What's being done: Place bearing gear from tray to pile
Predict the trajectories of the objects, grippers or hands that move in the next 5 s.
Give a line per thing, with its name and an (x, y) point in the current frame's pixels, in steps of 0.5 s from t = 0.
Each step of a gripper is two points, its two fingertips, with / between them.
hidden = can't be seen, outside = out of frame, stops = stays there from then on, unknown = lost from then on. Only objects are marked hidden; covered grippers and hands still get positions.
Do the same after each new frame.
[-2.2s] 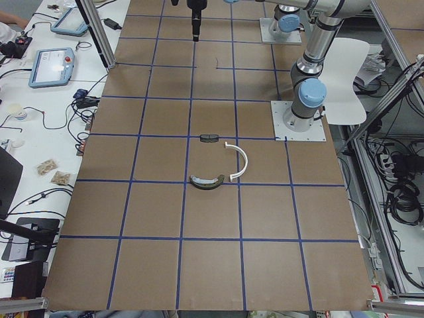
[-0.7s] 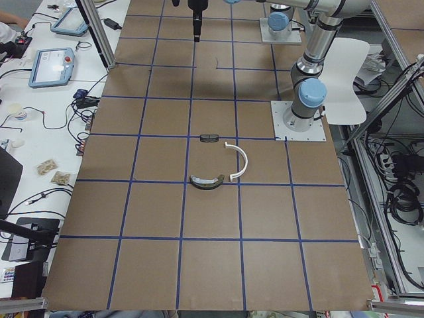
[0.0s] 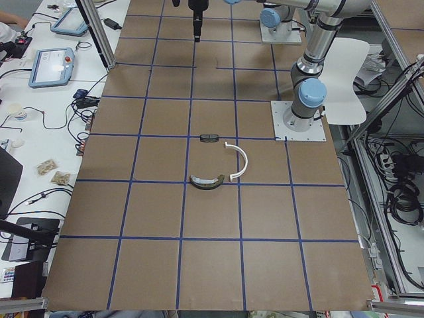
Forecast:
robot's right gripper: outside outside outside outside outside outside outside outside outside outside (188, 33)/(188, 31)

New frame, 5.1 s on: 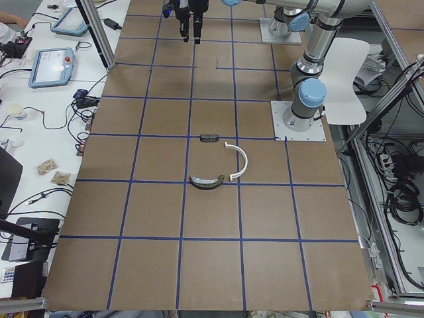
small black bearing gear: (186, 40) (187, 50) (188, 60) (189, 69) (189, 70) (189, 70) (189, 70) (189, 70) hidden hidden hidden
robot's left gripper: (197, 44)/(198, 31) (198, 44)/(199, 31) (198, 44)/(199, 31) (196, 46)/(196, 32) (196, 46)/(196, 32) (194, 50)/(193, 37) (195, 64)/(194, 54) (194, 68)/(193, 57) (193, 71)/(192, 61) (190, 75)/(189, 64) (190, 74)/(188, 66)
robot's right gripper: (188, 41)/(189, 39) (190, 62)/(190, 60) (188, 63)/(189, 56) (182, 20)/(184, 12) outside outside outside outside outside outside outside

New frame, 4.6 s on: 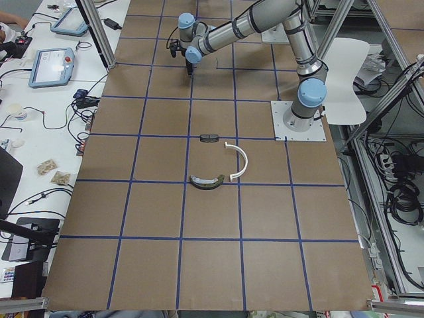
small black bearing gear: hidden hidden (186, 74) (184, 83) (180, 102) (180, 120) (188, 136) (197, 151) (202, 154) stops
small black bearing gear: hidden hidden hidden hidden hidden hidden hidden hidden (182, 7) (186, 39) (188, 56)
robot's left gripper: (190, 75)/(189, 64) (189, 73)/(188, 66) (189, 75)/(189, 72) (185, 77)/(184, 74) (181, 93)/(181, 90) (178, 123)/(179, 119) (189, 151)/(190, 147) (199, 151)/(200, 147) (199, 154)/(201, 142) (191, 142)/(196, 127) (185, 117)/(190, 103)
robot's right gripper: outside outside outside outside outside outside outside outside (185, 14)/(183, 11) (188, 50)/(188, 47) (189, 64)/(189, 61)

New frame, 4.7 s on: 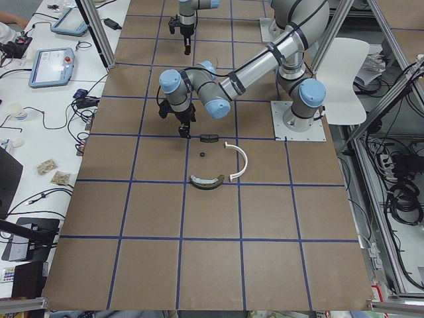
small black bearing gear: (187, 53) (188, 58) (188, 63) (188, 66) (188, 66) (188, 66) (188, 67) (188, 68) (188, 69) (185, 71) (183, 73)
robot's left gripper: (188, 133)/(193, 118) (185, 110)/(190, 96) (185, 90)/(189, 76) (188, 65)/(189, 53) (189, 62)/(189, 51) (190, 65)/(190, 55) (190, 68)/(190, 58) (189, 70)/(189, 61) (188, 70)/(188, 62) (188, 69)/(189, 66) (187, 70)/(187, 67)
robot's right gripper: (190, 60)/(190, 57) (188, 61)/(188, 55) (185, 25)/(186, 16) outside stops

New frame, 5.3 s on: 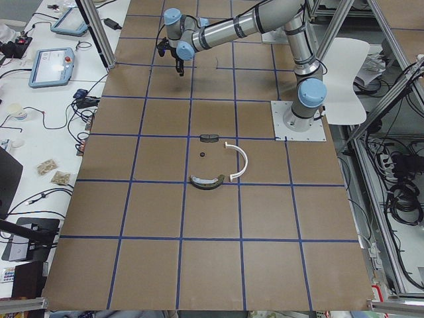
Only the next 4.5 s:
small black bearing gear: (182, 74) (184, 98) (186, 122) (191, 137) (198, 145) (201, 148) stops
robot's left gripper: (182, 76)/(183, 73) (182, 102)/(183, 98) (187, 127)/(188, 124) (195, 146)/(196, 142) (200, 149)/(201, 144) (193, 138)/(197, 123) (193, 78)/(195, 64) (202, 42)/(204, 30) (196, 47)/(198, 34) (194, 51)/(196, 37)

